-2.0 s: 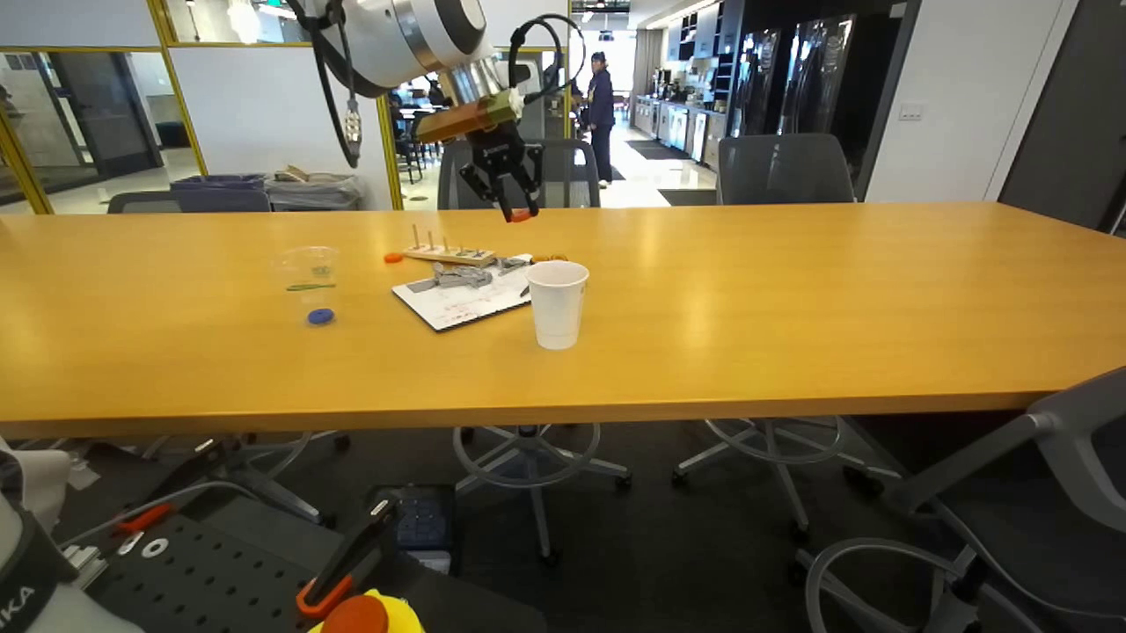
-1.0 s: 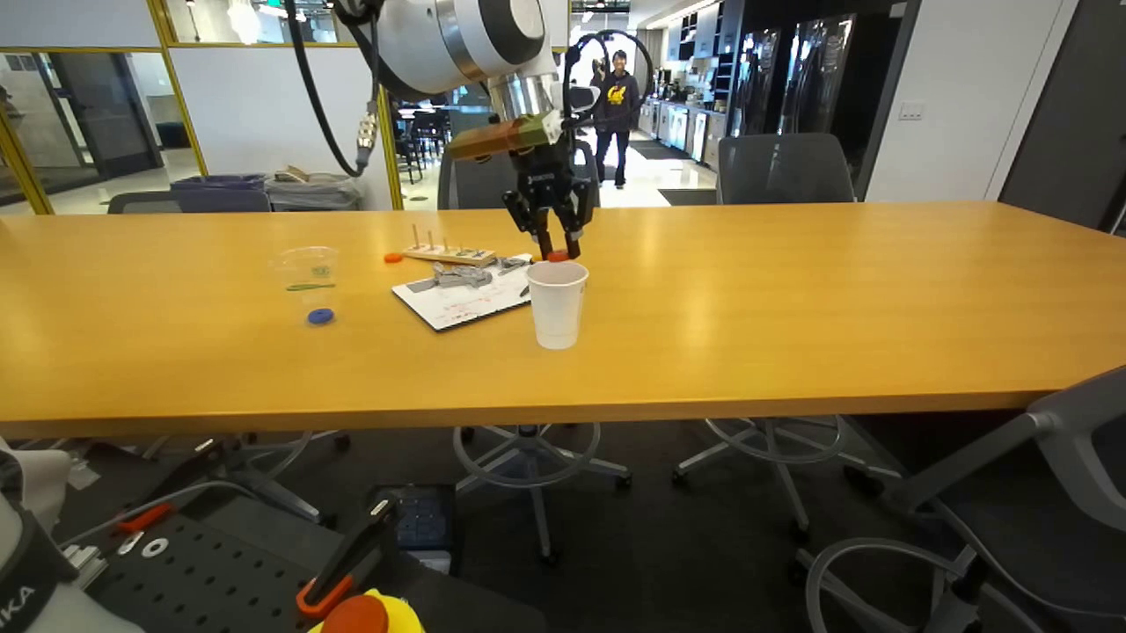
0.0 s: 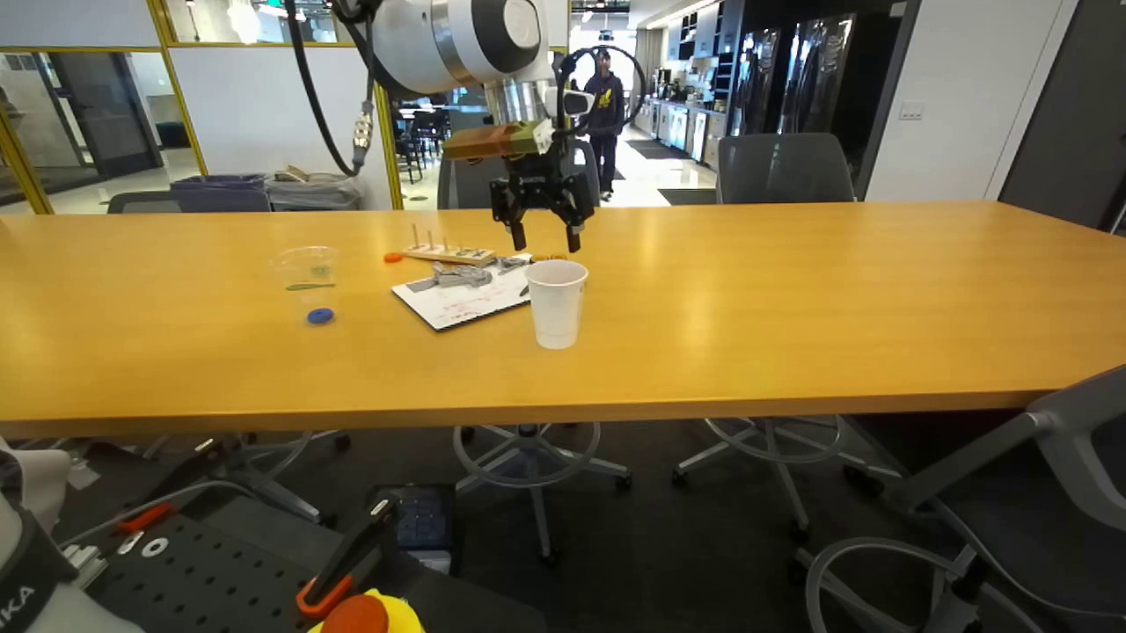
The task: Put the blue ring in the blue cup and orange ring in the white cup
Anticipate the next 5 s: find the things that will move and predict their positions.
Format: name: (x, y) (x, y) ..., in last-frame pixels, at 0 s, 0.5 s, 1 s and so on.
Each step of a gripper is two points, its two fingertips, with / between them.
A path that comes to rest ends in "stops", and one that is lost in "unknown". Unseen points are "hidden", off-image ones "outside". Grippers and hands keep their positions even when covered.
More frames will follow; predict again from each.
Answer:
gripper: (574, 252)/(524, 251) (496, 226)/(449, 226) (442, 244)/(396, 245) (435, 259)/(392, 260) (428, 258)/(385, 256) (413, 255)/(372, 252) stops

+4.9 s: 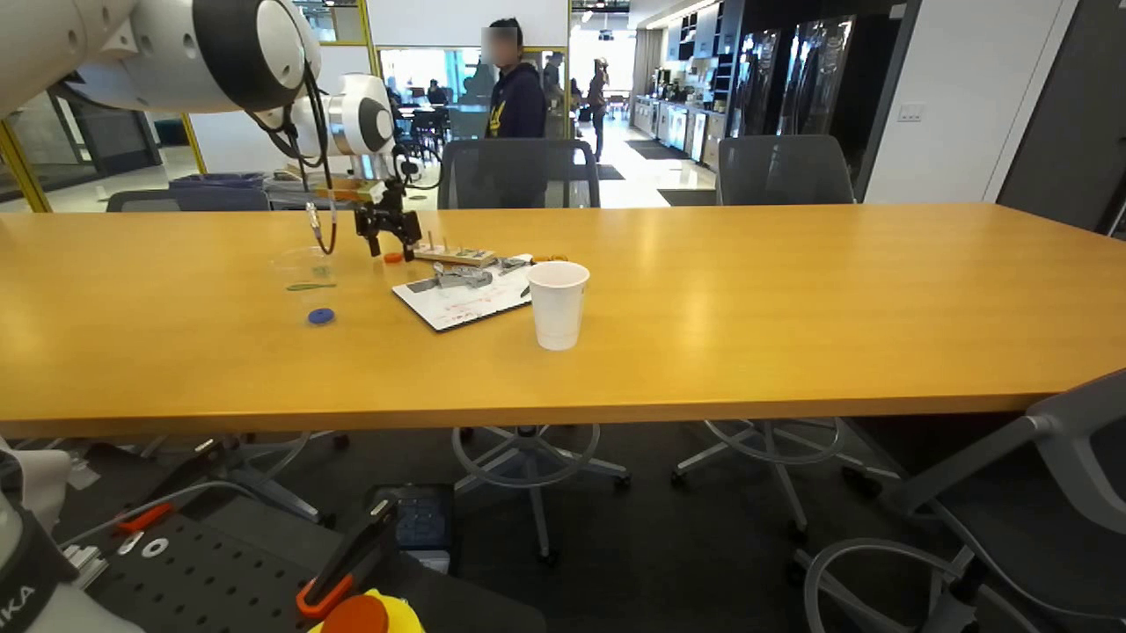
orange ring: (394, 257) (394, 257) (394, 257) (414, 242) (455, 214) (489, 203) (497, 201) (473, 198) (449, 195) (418, 188) (432, 227)
gripper: (411, 260)/(379, 256) (409, 262)/(378, 257) (404, 260)/(390, 258) (422, 251)/(407, 249) (469, 214)/(453, 213) (501, 206)/(483, 205) (528, 208)/(508, 209) (526, 224)/(506, 225) (481, 205)/(460, 206) (440, 189)/(419, 190) (451, 231)/(431, 229)

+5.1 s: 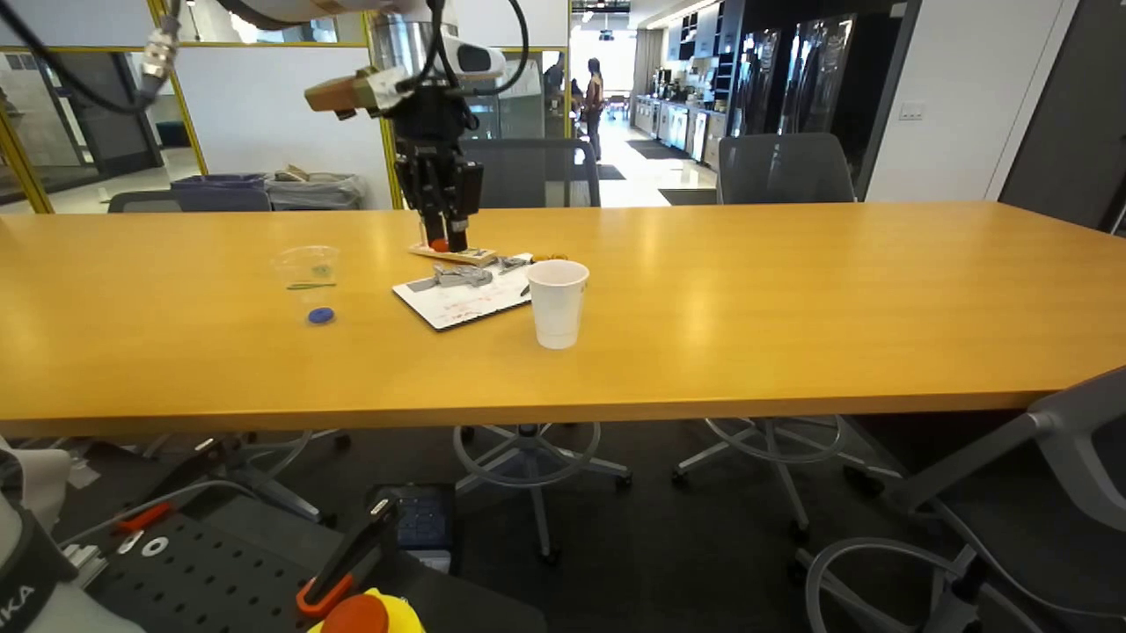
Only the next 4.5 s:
orange ring: (442, 244) (499, 261) (529, 248) (540, 242) (546, 242) (552, 248) (560, 277) hidden hidden hidden
gripper: (460, 251)/(441, 247) (518, 273)/(500, 268) (540, 248)/(521, 245) (562, 244)/(541, 244) (562, 246)/(541, 247) (571, 250)/(549, 252) (571, 255)/(546, 258) (588, 238)/(538, 244) (591, 228)/(541, 228) (582, 232)/(531, 229)

